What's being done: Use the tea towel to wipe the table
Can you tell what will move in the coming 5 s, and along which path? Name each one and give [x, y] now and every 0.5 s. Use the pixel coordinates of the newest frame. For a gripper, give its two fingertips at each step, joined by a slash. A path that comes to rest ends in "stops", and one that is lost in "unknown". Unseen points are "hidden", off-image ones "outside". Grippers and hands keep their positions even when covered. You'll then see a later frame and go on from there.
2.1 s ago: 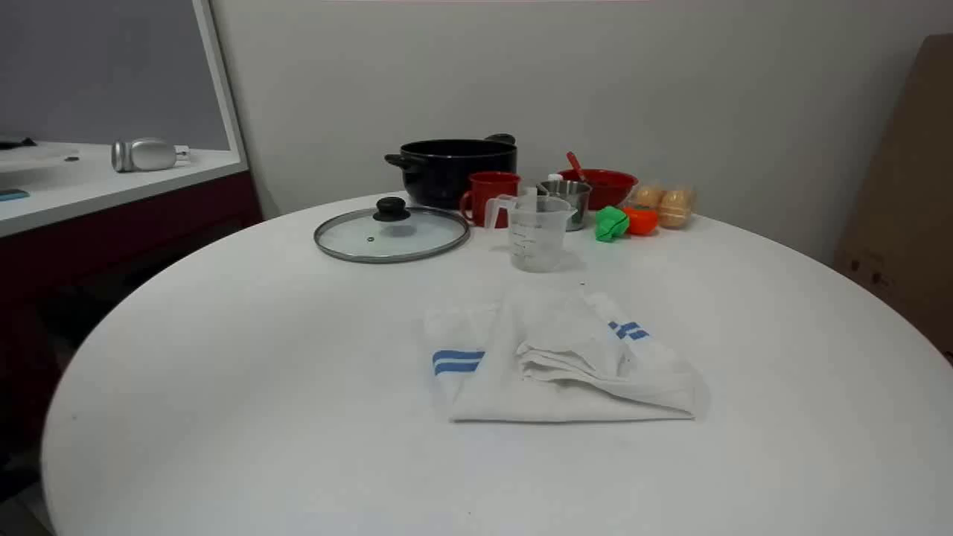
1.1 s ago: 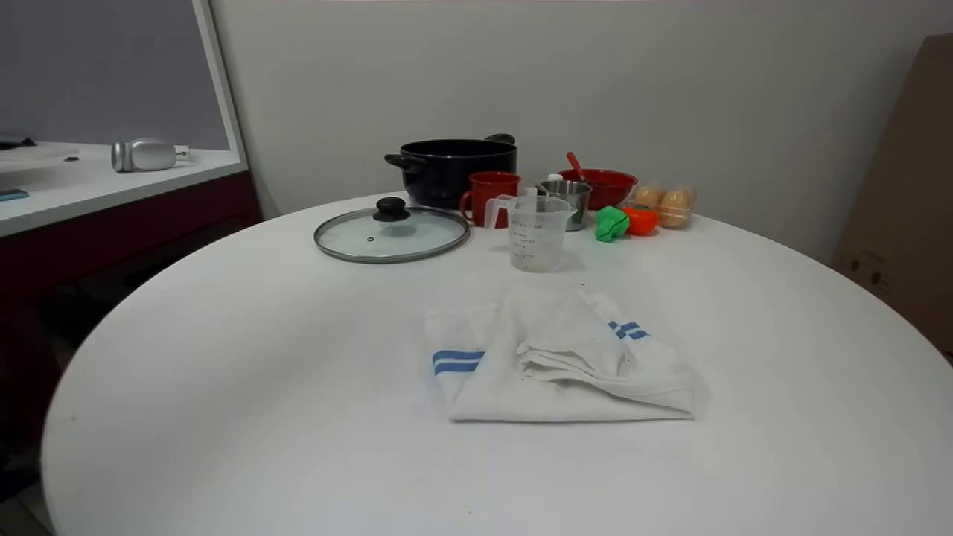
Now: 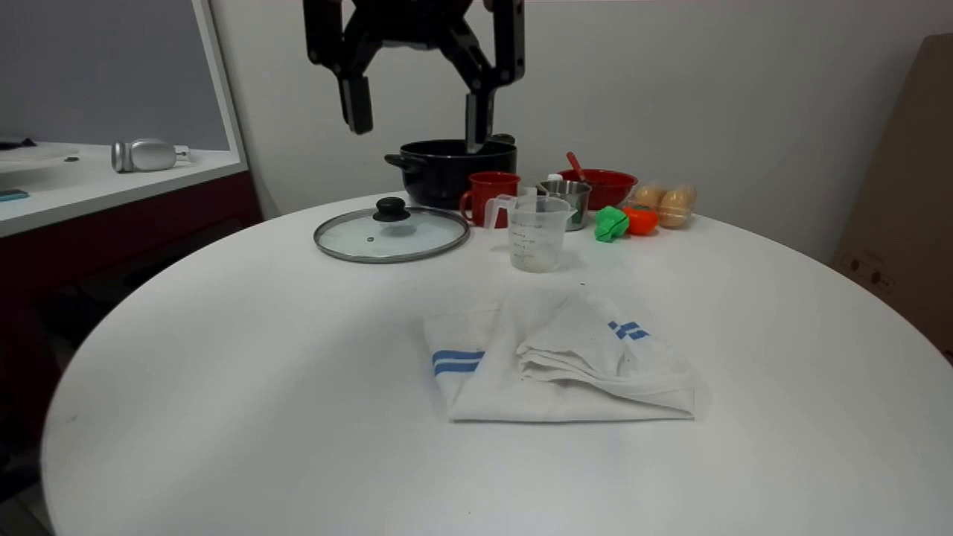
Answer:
white tea towel with blue stripes: [557, 357] [557, 357] [557, 357] [557, 357] [553, 356] [508, 342] [387, 315] [279, 303] [350, 325] [459, 362] [438, 358]
gripper: [473, 149]/[368, 135] [530, 179]/[421, 169] [549, 230]/[459, 228] [594, 285]/[500, 276] [579, 372]/[502, 356] [526, 357]/[504, 353] [374, 337]/[373, 337] [260, 323]/[260, 323] [342, 344]/[342, 344] [473, 387]/[473, 387] [578, 453]/[578, 453]

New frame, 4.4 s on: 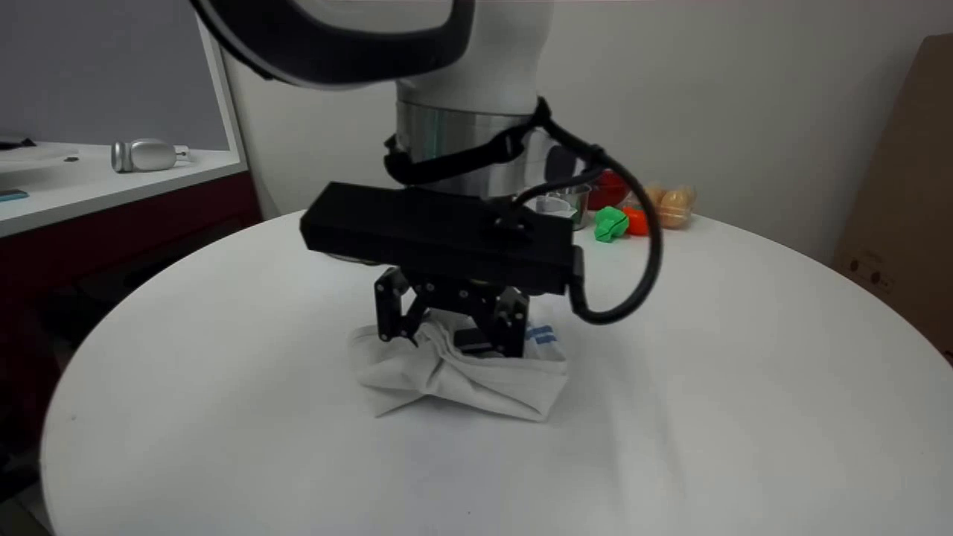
white tea towel with blue stripes: [463, 363] [443, 359] [422, 354] [321, 331] [220, 332] [167, 332] hidden hidden hidden [418, 390] [351, 312]
gripper: [446, 377]/[446, 377] [575, 447]/[575, 447] [483, 416]/[483, 416] [307, 352]/[307, 352] [147, 349]/[147, 349] [220, 372]/[220, 372] [315, 465]/[315, 465] outside [472, 511]/[472, 511] [429, 379]/[429, 379] [358, 318]/[358, 318]

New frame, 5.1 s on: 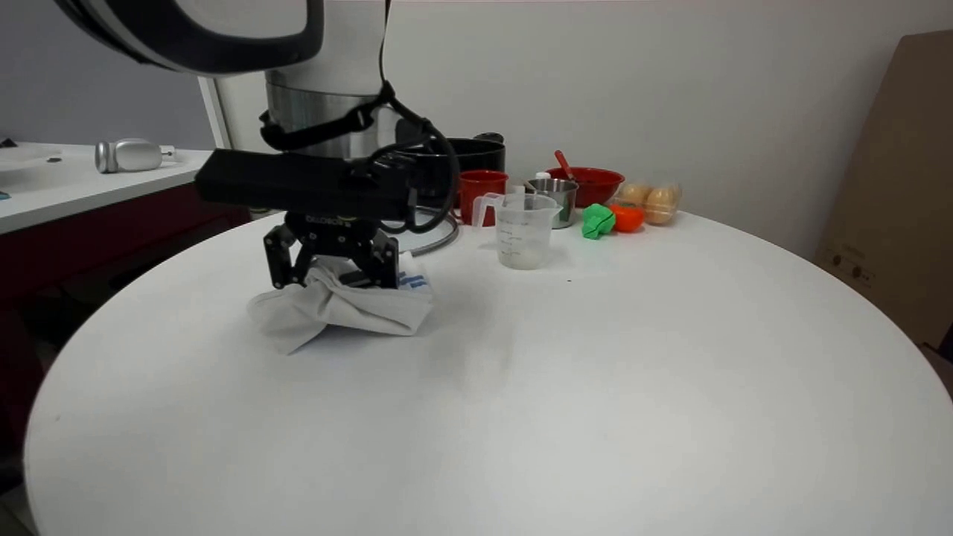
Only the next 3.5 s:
white tea towel with blue stripes: [343, 302] [397, 320] [451, 339] [444, 336] [331, 313] [279, 304] [323, 309] [367, 314]
gripper: [349, 316]/[349, 316] [374, 324]/[374, 324] [477, 356]/[477, 356] [457, 349]/[457, 349] [341, 329]/[341, 329] [253, 321]/[253, 321] [337, 338]/[337, 338] [412, 331]/[375, 329]

